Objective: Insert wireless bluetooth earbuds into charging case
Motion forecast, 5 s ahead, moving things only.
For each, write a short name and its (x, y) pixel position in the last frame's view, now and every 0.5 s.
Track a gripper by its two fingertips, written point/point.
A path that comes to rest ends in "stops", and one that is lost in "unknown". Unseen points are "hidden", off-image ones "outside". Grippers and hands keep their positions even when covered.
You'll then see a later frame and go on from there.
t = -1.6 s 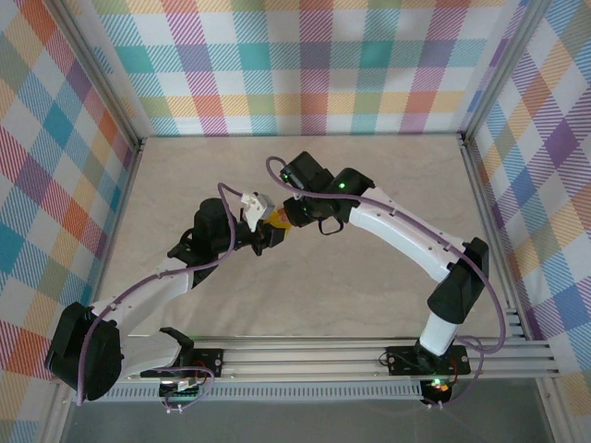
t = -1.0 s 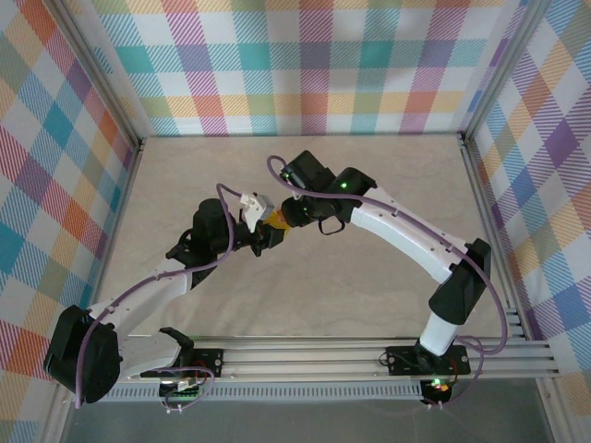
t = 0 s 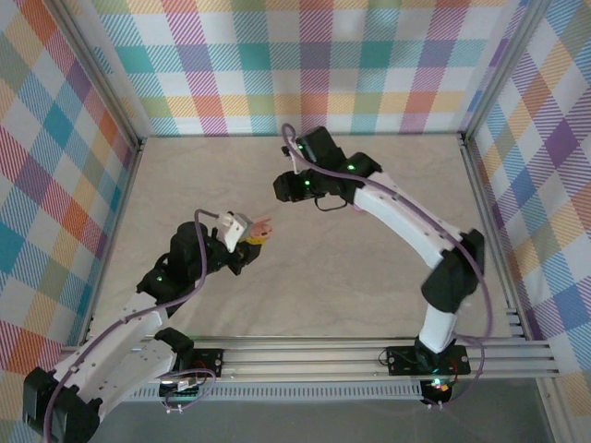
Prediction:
pink charging case: (260, 230) (248, 236) (241, 239) (240, 239) (238, 239) (241, 238) (247, 237) (255, 234) stops
small pink earbud: (265, 233) (253, 237) (247, 240) (246, 240) (244, 240) (246, 239) (252, 239) (260, 236) stops
robot's left gripper: (255, 232)/(262, 239) (238, 240)/(246, 247) (233, 244)/(241, 250) (233, 244)/(241, 250) (232, 244)/(240, 250) (234, 243)/(242, 249) (242, 241)/(250, 248) (250, 237)/(257, 244) stops
robot's right gripper: (277, 187)/(287, 184) (252, 194)/(262, 192) (245, 213)/(254, 209) (244, 219)/(253, 213) (246, 216)/(251, 212) (255, 219)/(259, 216) (313, 233)/(319, 229) (322, 244)/(326, 238) (319, 235)/(327, 233) (308, 252)/(311, 252) (322, 252)/(324, 252)

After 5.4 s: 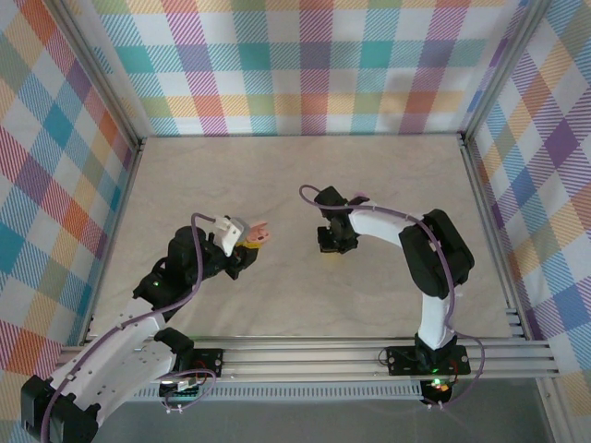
pink charging case: (258, 234) (254, 233) (260, 230) (266, 228) (267, 227) (269, 229) (275, 221) (279, 220) stops
small pink earbud: hidden (321, 244) (322, 245) (323, 245) (324, 245) (326, 245) hidden hidden (283, 216) hidden hidden
small pink earbud: (263, 235) (260, 234) (266, 232) (271, 229) (272, 229) (275, 230) (280, 223) (285, 222) hidden hidden hidden
robot's left gripper: (252, 236)/(259, 244) (249, 237)/(256, 244) (250, 237)/(257, 244) (263, 231)/(269, 238) (264, 231)/(270, 238) (265, 230)/(271, 237) (272, 225)/(278, 233) (278, 222)/(284, 230) stops
robot's right gripper: (328, 246)/(331, 246) (330, 242)/(333, 242) (319, 234)/(332, 233) (315, 238)/(327, 236) (316, 241)/(326, 240) (320, 240)/(324, 239) (330, 215)/(334, 215) (310, 207)/(313, 207) (285, 207)/(287, 207) (275, 214)/(278, 213) (276, 213)/(280, 212)

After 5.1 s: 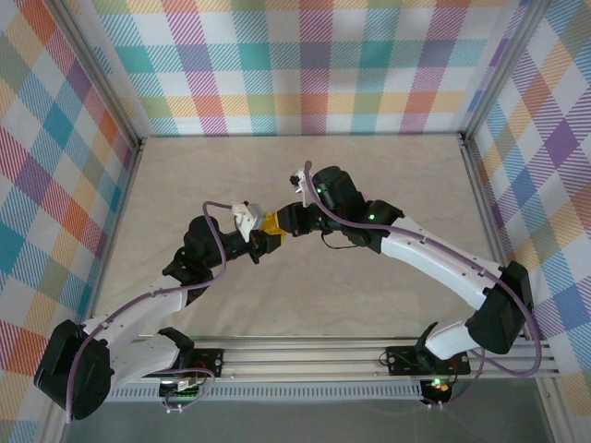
pink charging case: (279, 219) (279, 221) (278, 221) (277, 220) (276, 219) (276, 218) (279, 218) (286, 220) (290, 219) stops
robot's right gripper: (276, 214)/(279, 212) (276, 217)/(281, 216) (276, 218)/(284, 216) (280, 217)/(289, 215) (283, 213)/(291, 212) (282, 212)/(290, 210) (287, 207)/(295, 205) (299, 184)/(309, 183) (296, 202)/(305, 201) (305, 198)/(315, 197) (295, 196)/(299, 195)

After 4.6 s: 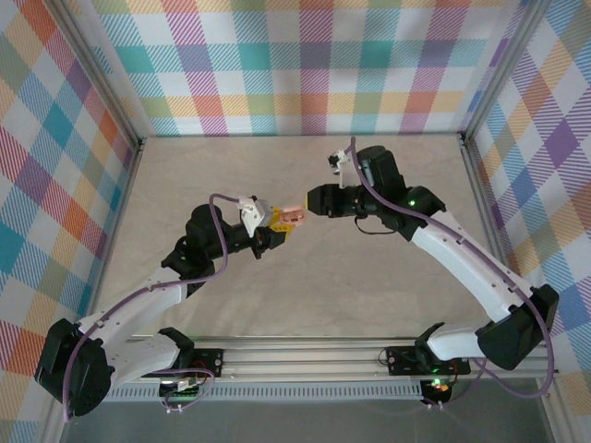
pink charging case: (291, 216) (291, 218) (293, 215) (295, 212) (295, 205) (295, 201) (295, 200) (298, 199) (306, 197) (302, 207) (293, 223)
robot's left gripper: (287, 216)/(292, 225) (288, 216)/(293, 225) (291, 216)/(295, 225) (291, 211)/(296, 220) (294, 205)/(299, 214) (295, 202)/(300, 211) (294, 201)/(299, 210) (293, 201)/(301, 218) (286, 204)/(300, 238) (260, 205)/(284, 233) (245, 207)/(274, 229)
robot's right gripper: (306, 196)/(315, 195) (295, 200)/(299, 199) (304, 203)/(320, 200) (301, 198)/(312, 203) (296, 198)/(305, 206) (295, 199)/(300, 207) (296, 202)/(299, 208) (296, 205)/(299, 209) (304, 200)/(306, 203) (300, 215)/(304, 218) (291, 225)/(296, 229)

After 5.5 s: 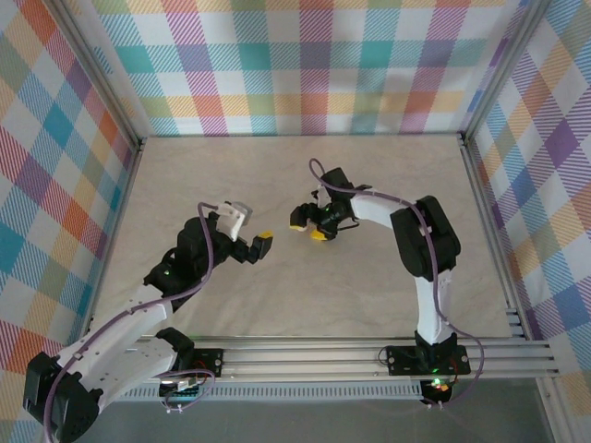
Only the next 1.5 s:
robot's left gripper: (238, 211)/(268, 231) (198, 207)/(232, 215) (182, 229)/(216, 229) (193, 222)/(225, 224)
robot's right gripper: (293, 224)/(312, 232) (341, 199)/(374, 197) (395, 223)/(428, 224) (397, 213)/(428, 215)

